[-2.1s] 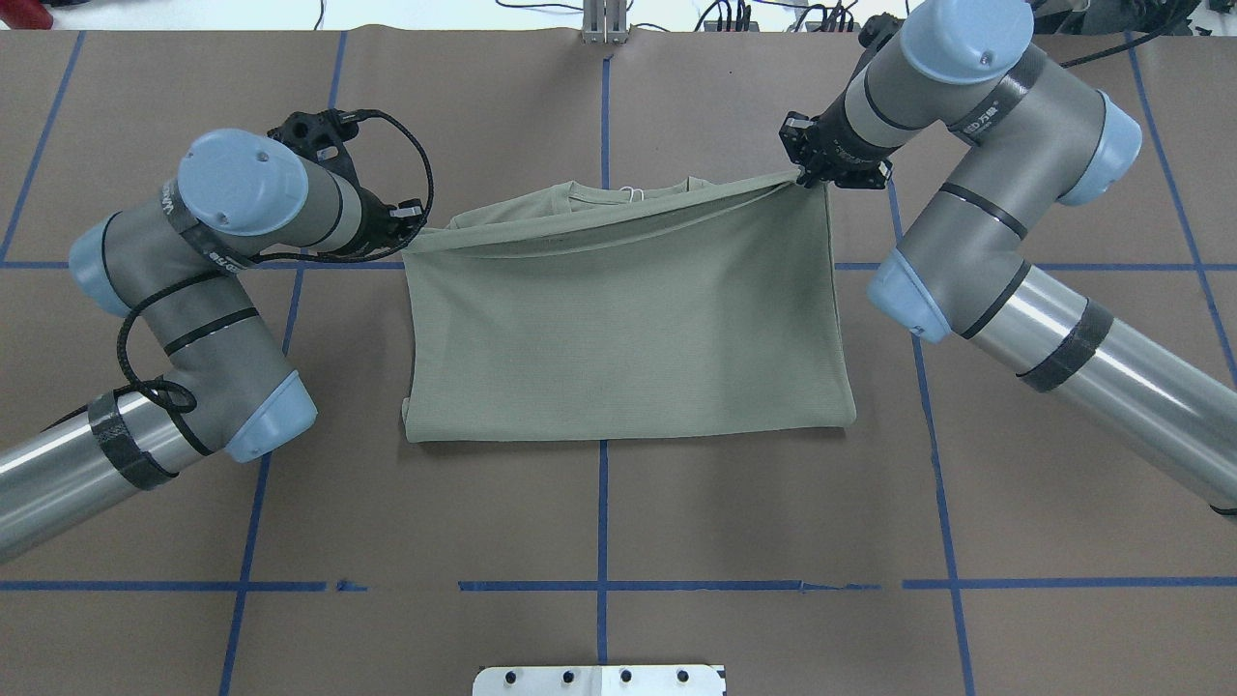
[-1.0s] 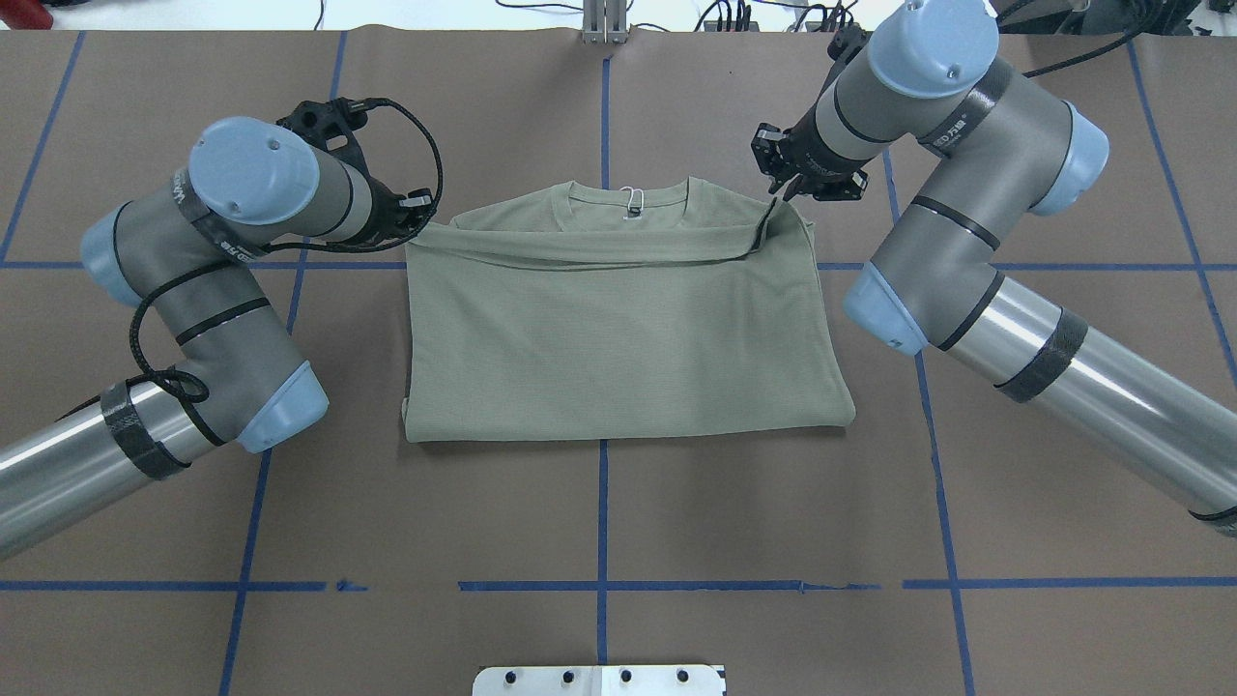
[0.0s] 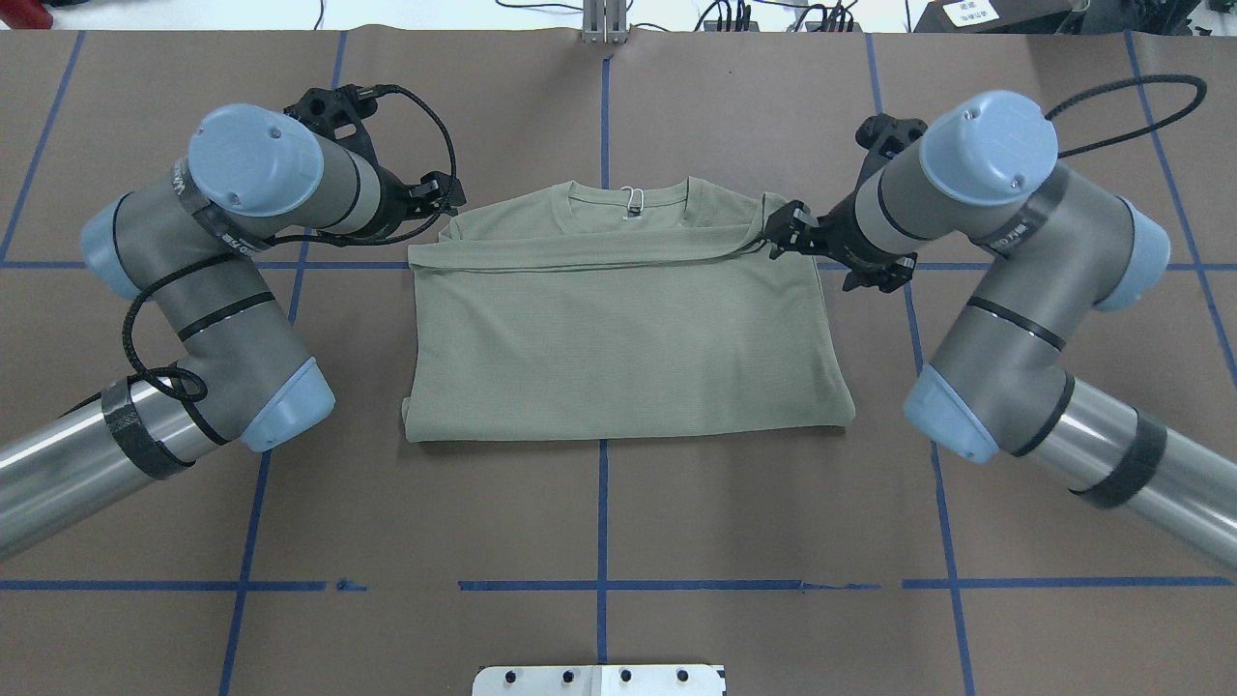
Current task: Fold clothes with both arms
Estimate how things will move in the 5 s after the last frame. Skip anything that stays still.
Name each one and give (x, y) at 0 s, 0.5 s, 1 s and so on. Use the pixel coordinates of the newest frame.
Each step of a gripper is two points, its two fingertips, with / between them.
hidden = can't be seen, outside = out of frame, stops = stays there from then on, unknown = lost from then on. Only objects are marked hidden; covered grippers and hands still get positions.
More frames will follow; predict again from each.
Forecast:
olive green T-shirt: (624, 319) (624, 319) (624, 319) (624, 319) (626, 319) (670, 369) (742, 452) (761, 485) stops
robot's left gripper: (384, 231)/(451, 209) (388, 227)/(456, 203) (389, 227)/(458, 203) (389, 227)/(459, 203) (391, 227)/(461, 203) (392, 228)/(462, 204) (392, 228)/(462, 204) (396, 232)/(466, 209) (438, 306)/(507, 285) (489, 439)/(556, 408) (491, 485)/(554, 451)
robot's right gripper: (775, 254)/(842, 282) (811, 359)/(879, 382) (816, 387)/(854, 399) (833, 395)/(834, 395) (855, 409)/(856, 409) (895, 502)/(895, 502) (927, 681)/(927, 681) outside (836, 581)/(918, 607) (806, 457)/(884, 494) (801, 444)/(879, 482)

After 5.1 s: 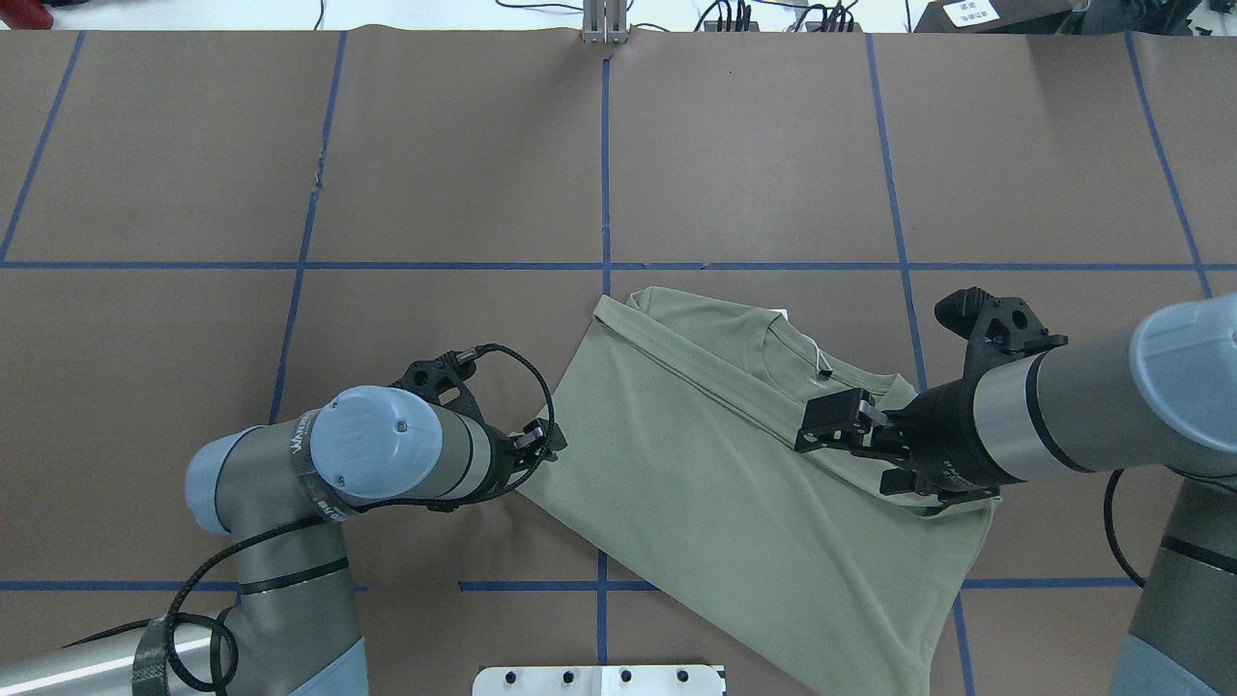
olive green T-shirt: (761, 485) (761, 485) (760, 484) (746, 468) (663, 422) (628, 374) (600, 327) (591, 311) stops
robot's left gripper: (490, 486)/(551, 452) (492, 487)/(546, 458) (519, 484)/(531, 478) (506, 428)/(510, 426) (446, 315)/(450, 314) (462, 210)/(466, 209) (501, 131)/(505, 130) (481, 104)/(516, 93) (411, 108)/(475, 93) (374, 146)/(446, 132) (364, 187)/(438, 175)
robot's right gripper: (799, 443)/(877, 481) (792, 439)/(869, 477) (793, 436)/(870, 474) (795, 433)/(871, 471) (793, 429)/(869, 467) (791, 423)/(867, 462) (792, 420)/(867, 458) (783, 411)/(858, 449) (743, 385)/(819, 415) (698, 375)/(776, 387) (651, 375)/(726, 370)

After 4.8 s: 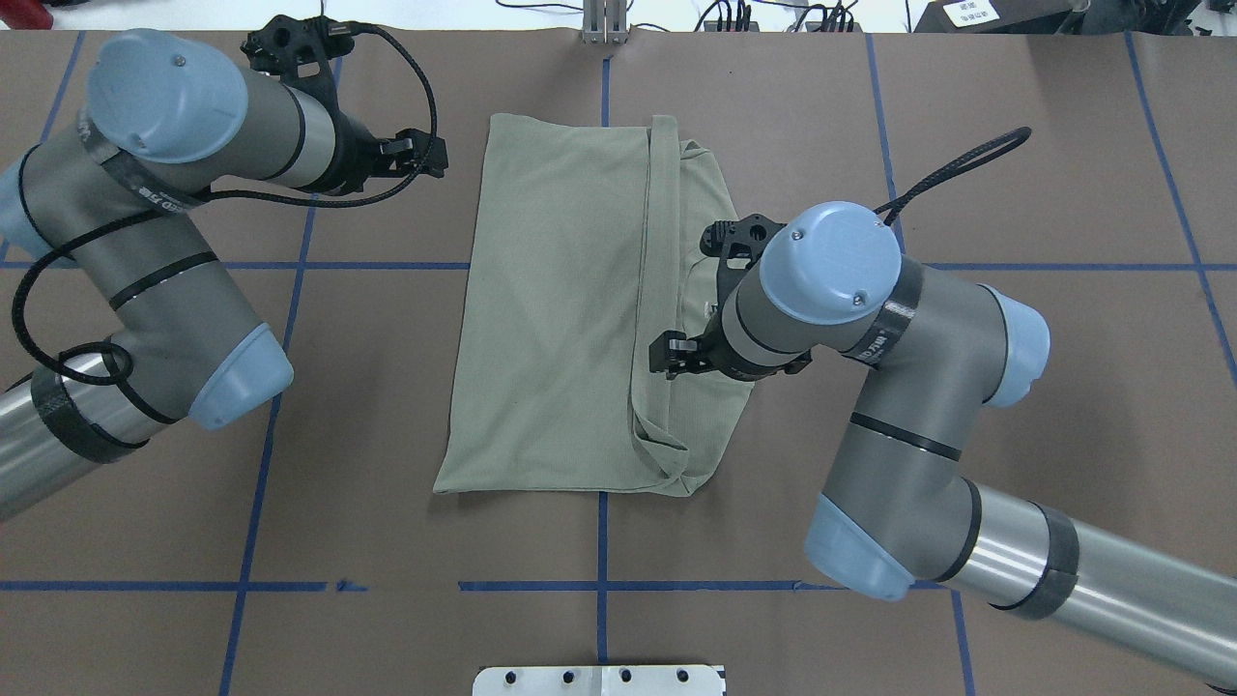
robot's left gripper: (364, 179)/(437, 167) (366, 193)/(439, 181) (370, 209)/(443, 197) (363, 219)/(435, 208) (365, 222)/(437, 211) (366, 225)/(438, 214) (371, 226)/(442, 216) (375, 229)/(447, 218) stops
robot's right gripper: (672, 372)/(748, 373) (631, 399)/(705, 384) (615, 422)/(679, 399) (616, 425)/(661, 404) (621, 426)/(653, 410) (628, 426)/(651, 412) (653, 426)/(654, 425) (697, 433)/(698, 432) (705, 439)/(728, 424) (672, 428)/(735, 392) (634, 402)/(684, 375)

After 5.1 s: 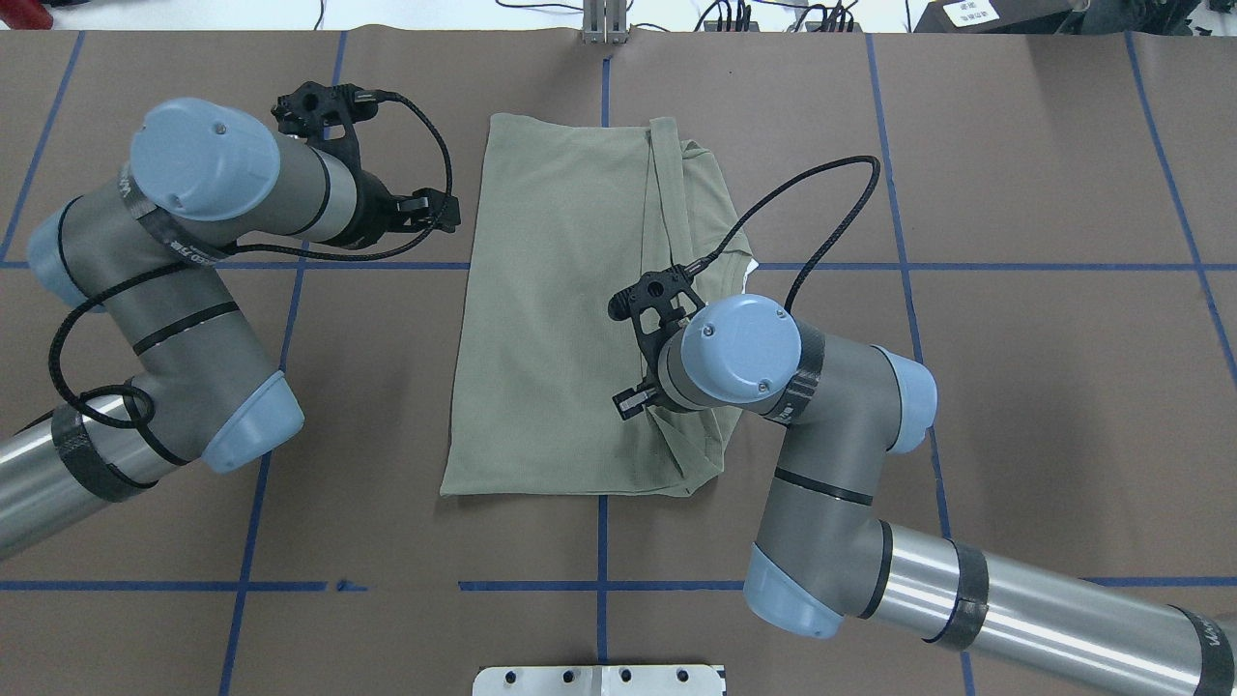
robot's right gripper: (637, 399)/(677, 378) (644, 400)/(662, 391) (640, 415)/(657, 406) (652, 414)/(652, 414) (666, 412)/(666, 412) (710, 422)/(710, 422) (707, 418)/(724, 409) (658, 353)/(721, 327) (645, 273)/(709, 250) (667, 267)/(728, 243) (664, 274)/(725, 250)

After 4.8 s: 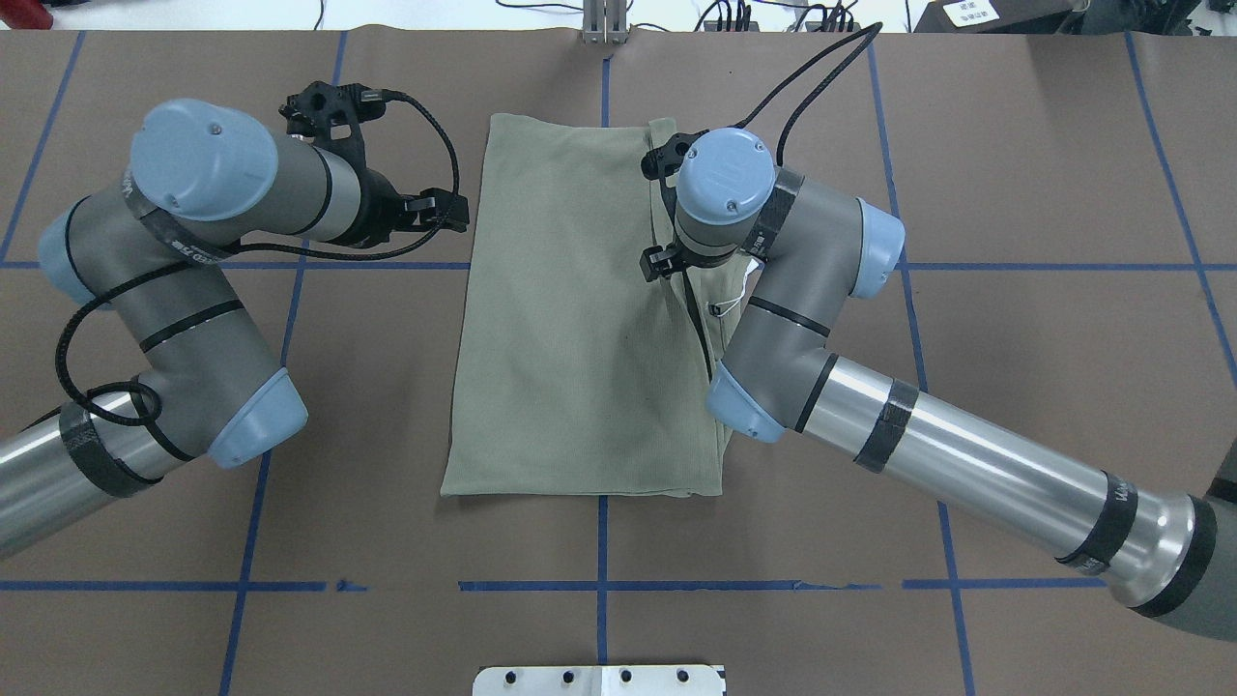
olive green T-shirt: (597, 311) (597, 311) (597, 311) (597, 311) (619, 310) stops
robot's right gripper: (666, 272)/(728, 248) (660, 279)/(722, 255) (669, 287)/(730, 263) (710, 281)/(770, 260) (732, 262)/(792, 243) (724, 239)/(785, 221) (695, 204)/(755, 184) (688, 191)/(746, 168) (682, 188)/(740, 166) (707, 183)/(764, 159) (730, 170)/(787, 145)

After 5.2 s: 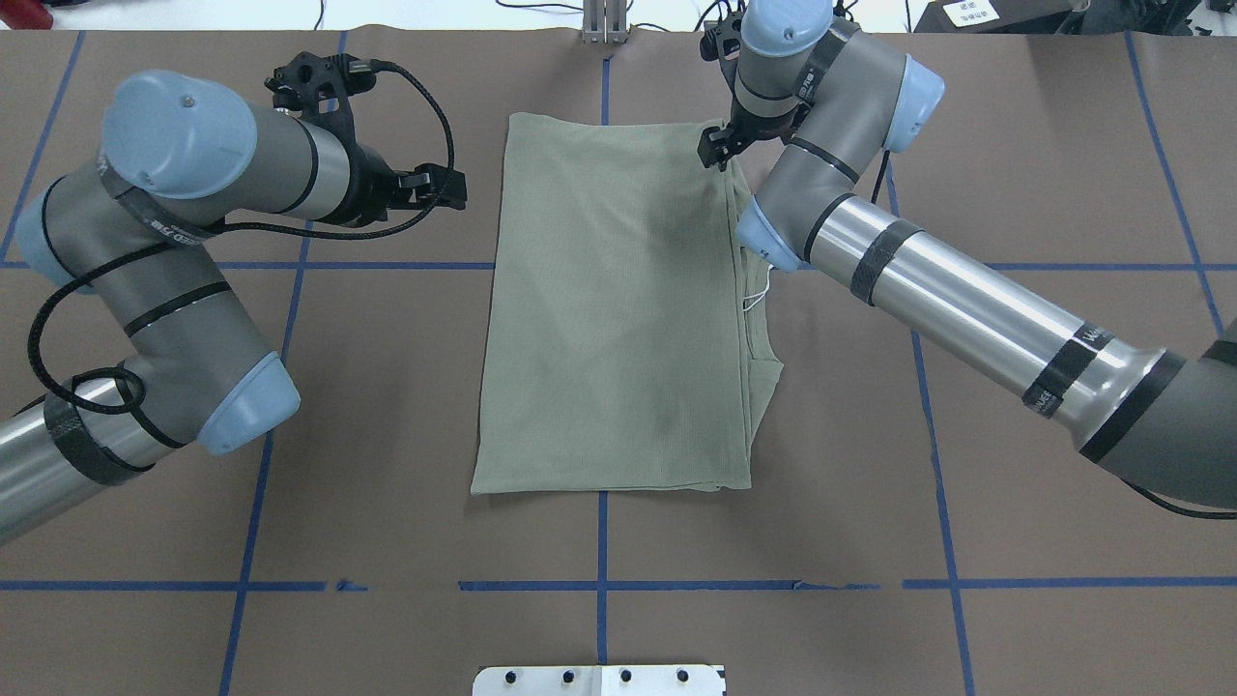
robot's left gripper: (388, 210)/(460, 200) (407, 253)/(476, 234) (456, 377)/(524, 349) (461, 440)/(529, 414) (451, 461)/(520, 436) (456, 476)/(523, 452) (465, 479)/(524, 459) (485, 475)/(517, 464) (482, 476)/(513, 466) (483, 477)/(512, 467) (499, 479)/(506, 477)
robot's right gripper: (722, 166)/(779, 141) (708, 187)/(770, 165) (707, 264)/(776, 250) (692, 311)/(768, 306) (694, 328)/(770, 324) stops

